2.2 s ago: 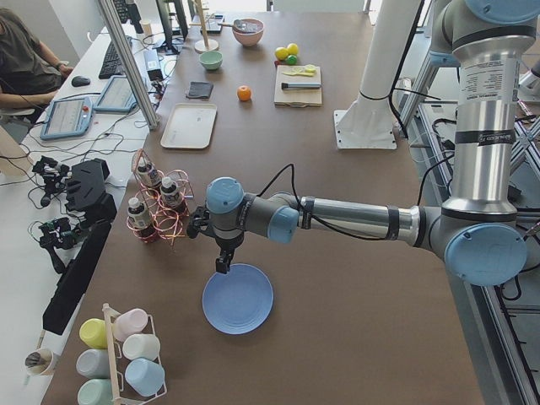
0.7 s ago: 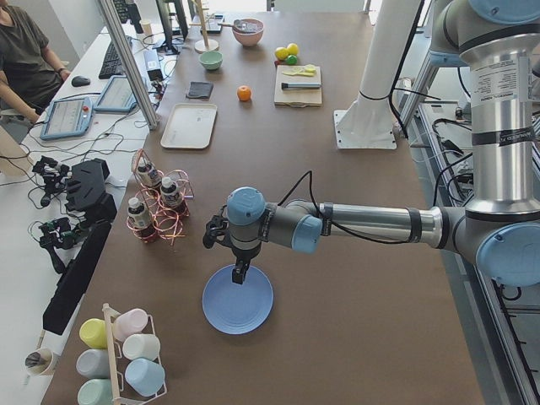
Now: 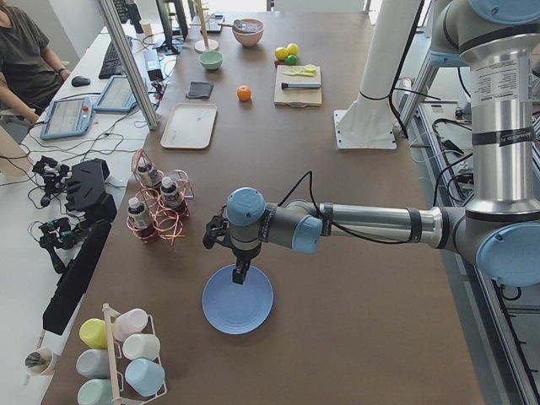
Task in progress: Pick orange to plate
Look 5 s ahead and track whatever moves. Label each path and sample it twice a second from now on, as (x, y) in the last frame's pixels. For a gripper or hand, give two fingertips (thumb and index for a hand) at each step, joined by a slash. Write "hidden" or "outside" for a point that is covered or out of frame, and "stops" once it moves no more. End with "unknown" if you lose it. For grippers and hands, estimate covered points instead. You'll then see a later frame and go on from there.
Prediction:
robot's left gripper: (242, 279)/(251, 252) (243, 279)/(252, 252) (243, 282)/(252, 254) (244, 284)/(253, 257) (238, 302)/(248, 274) (222, 333)/(233, 304) (223, 347)/(233, 318) (227, 354)/(236, 325) (229, 351)/(237, 325) (232, 343)/(238, 325) (228, 327)/(229, 326)
robot's right gripper: (272, 9)/(268, 2) (272, 9)/(268, 2) (273, 9)/(269, 3) (273, 9)/(270, 3) (272, 9)/(268, 3) (272, 10)/(268, 4) (271, 15)/(267, 10) (271, 17)/(266, 13) (271, 20)/(267, 15) stops

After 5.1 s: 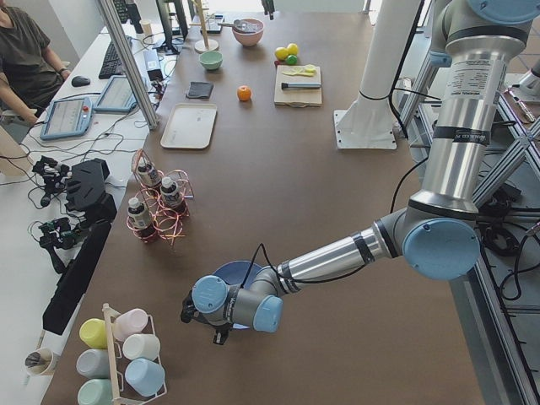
blue plate: (239, 294) (229, 234) (229, 184) (245, 149) (262, 121) (277, 121) stops
orange: (244, 94) (244, 94) (244, 94) (244, 94) (244, 94) (244, 94) (244, 94) (248, 96) (257, 101) (267, 106) (276, 117)
robot's left gripper: (226, 324)/(227, 323) (211, 264)/(211, 262) (230, 186)/(230, 185) (250, 146)/(250, 145) (274, 136)/(274, 136) (279, 138)/(279, 138) (280, 138)/(280, 138) (279, 142)/(279, 130) (268, 143)/(267, 125) (254, 154)/(255, 135) (252, 156)/(253, 138)
robot's right gripper: (270, 22)/(265, 17) (267, 23)/(262, 19) (261, 41)/(257, 35) (255, 67)/(253, 60) (249, 79)/(247, 71) (244, 89)/(243, 81) (243, 96)/(243, 87) (242, 97)/(242, 89) (245, 100)/(246, 94) (263, 115)/(264, 108) (274, 125)/(274, 117)

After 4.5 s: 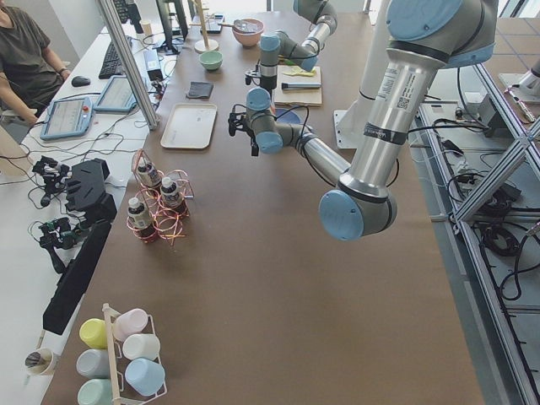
orange: (267, 106) (277, 118) (279, 120) stops
hand on the left: (37, 119)/(35, 126) (37, 119)/(35, 126) (37, 119)/(35, 126) (37, 119)/(35, 126) (39, 116)/(37, 124) (56, 85)/(59, 91) (69, 75)/(76, 80) (78, 75)/(86, 80) stops
robot's left gripper: (254, 155)/(255, 136) (252, 157)/(253, 138) (251, 157)/(252, 138) (251, 157)/(252, 139) (248, 158)/(249, 139) (232, 180)/(237, 161) (229, 224)/(237, 201) (231, 268)/(241, 242) (228, 283)/(238, 256) (232, 290)/(240, 261) (232, 285)/(239, 256)
robot's right gripper: (264, 116)/(265, 109) (274, 125)/(274, 117) (279, 128)/(278, 120) (279, 128)/(279, 120) (271, 114)/(272, 105) (257, 74)/(258, 67) (259, 41)/(257, 35) (265, 21)/(264, 15) (272, 16)/(270, 10) stops

